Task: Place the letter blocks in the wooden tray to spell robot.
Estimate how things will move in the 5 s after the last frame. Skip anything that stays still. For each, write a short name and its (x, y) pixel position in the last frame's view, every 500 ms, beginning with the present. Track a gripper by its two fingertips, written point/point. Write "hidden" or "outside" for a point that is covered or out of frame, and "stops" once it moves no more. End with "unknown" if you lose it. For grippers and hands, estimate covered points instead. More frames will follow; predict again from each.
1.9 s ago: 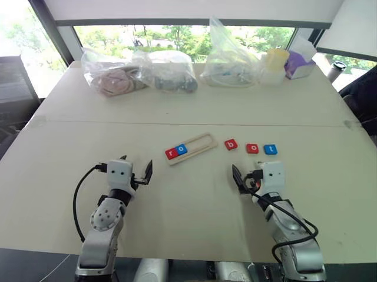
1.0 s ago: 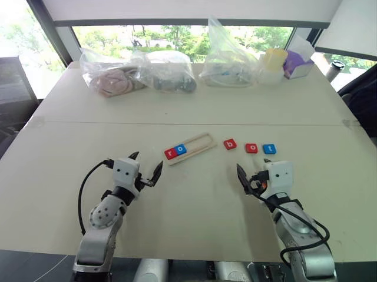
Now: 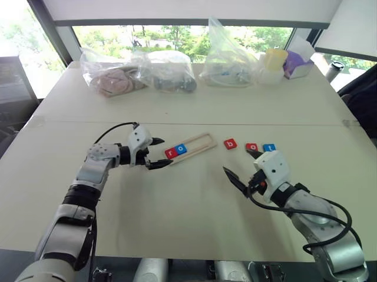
wooden tray: (190, 149) (190, 149) (191, 149) (190, 149) (191, 150) (195, 175) (201, 188) (201, 189) (193, 189) stops
red letter r block: (171, 153) (172, 153) (173, 153) (173, 154) (174, 155) (172, 177) (177, 187) (178, 188) (170, 188) stops
blue letter o block: (181, 149) (182, 149) (182, 149) (182, 150) (183, 151) (184, 174) (189, 186) (190, 187) (182, 187) stops
red letter b block: (230, 144) (231, 144) (231, 144) (231, 144) (231, 145) (231, 145) (231, 145) (230, 145) (221, 143) stops
red letter o block: (252, 148) (252, 148) (252, 148) (252, 148) (252, 149) (252, 149) (253, 150) (251, 149) (242, 147) hidden hidden
blue letter t block: (270, 149) (270, 149) (270, 149) (269, 149) (270, 150) hidden hidden hidden hidden (256, 145) (257, 146)
left gripper: (165, 141)/(174, 161) (169, 144)/(177, 164) (171, 145)/(179, 165) (171, 148)/(178, 166) (172, 149)/(179, 167) (172, 169)/(173, 190) (179, 178)/(175, 201) (180, 177)/(175, 202) (160, 177)/(156, 204) (145, 167)/(149, 192) (157, 151)/(164, 176)
right gripper: (223, 166)/(246, 150) (222, 166)/(245, 149) (221, 166)/(244, 149) (220, 165)/(243, 148) (220, 165)/(243, 147) (223, 163)/(246, 146) (228, 161)/(251, 143) (226, 159)/(249, 141) (216, 151)/(239, 136) (206, 150)/(227, 135) (203, 147)/(224, 135)

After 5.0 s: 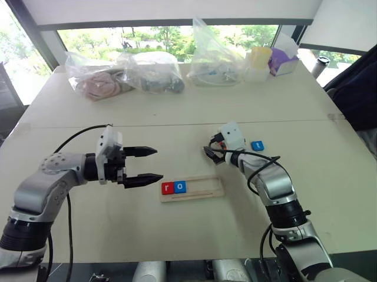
red letter b block: (219, 143) (219, 143) (231, 156) (243, 169) (252, 180) (253, 180) (244, 181) (207, 185) (197, 184) stops
left gripper: (157, 151)/(164, 176) (160, 149)/(167, 174) (162, 149)/(169, 174) (164, 149)/(171, 174) (166, 149)/(173, 173) (165, 151)/(172, 176) (162, 158)/(165, 187) (161, 159)/(163, 188) (159, 162)/(161, 192) (159, 161)/(162, 190) (160, 160)/(164, 189)
right gripper: (203, 147)/(224, 135) (204, 146)/(224, 136) (218, 157)/(239, 146) (232, 169)/(253, 155) (242, 173)/(262, 155) (248, 190)/(251, 165) (241, 189)/(241, 175) (205, 193)/(205, 178) (195, 192)/(194, 177) (194, 198)/(193, 172) (200, 169)/(205, 144)

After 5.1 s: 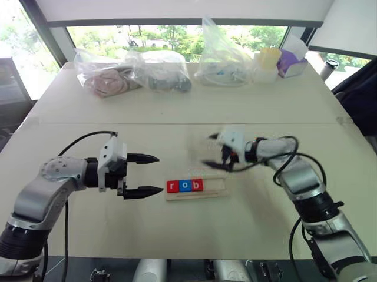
red letter o block: hidden (244, 146) (244, 146) (243, 146) (254, 173) (254, 178) (254, 178) (254, 178) (228, 179) (212, 183) (209, 183)
left gripper: (160, 160)/(164, 189) (166, 159)/(168, 188) (166, 158)/(169, 187) (166, 156)/(171, 185) (167, 156)/(171, 185) (168, 155)/(172, 184) (170, 155)/(174, 183) (170, 156)/(174, 186) stops
right gripper: (201, 162)/(208, 137) (227, 147)/(247, 135) (231, 147)/(248, 139) (232, 147)/(247, 142) (243, 170)/(259, 167) (239, 175)/(263, 169) (249, 194)/(253, 170) (253, 187)/(254, 170) (229, 186)/(228, 172) (212, 190)/(212, 176) (213, 178)/(216, 163)

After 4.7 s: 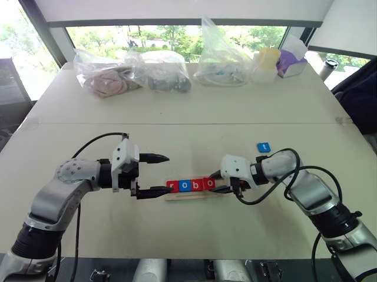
blue letter t block: (264, 147) hidden hidden (264, 148) (263, 147) (262, 153) (259, 167) (256, 182) (255, 182) (242, 182) (224, 184)
left gripper: (170, 159)/(174, 189) (170, 159)/(174, 188) (170, 158)/(174, 188) (171, 158)/(175, 187) (172, 157)/(176, 187) (173, 156)/(177, 186) (175, 157)/(179, 186) stops
right gripper: (209, 190)/(209, 177) (215, 170)/(221, 154) (220, 150)/(234, 131) (240, 139)/(262, 127) (251, 147)/(270, 140) (253, 153)/(267, 146) (249, 169)/(262, 154) (246, 184)/(257, 162) (252, 193)/(255, 174) (240, 189)/(242, 176) (223, 191)/(223, 177)

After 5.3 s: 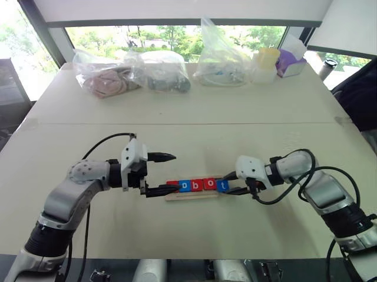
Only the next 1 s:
right gripper: (222, 193)/(222, 179) (220, 195)/(218, 175) (219, 198)/(215, 172)

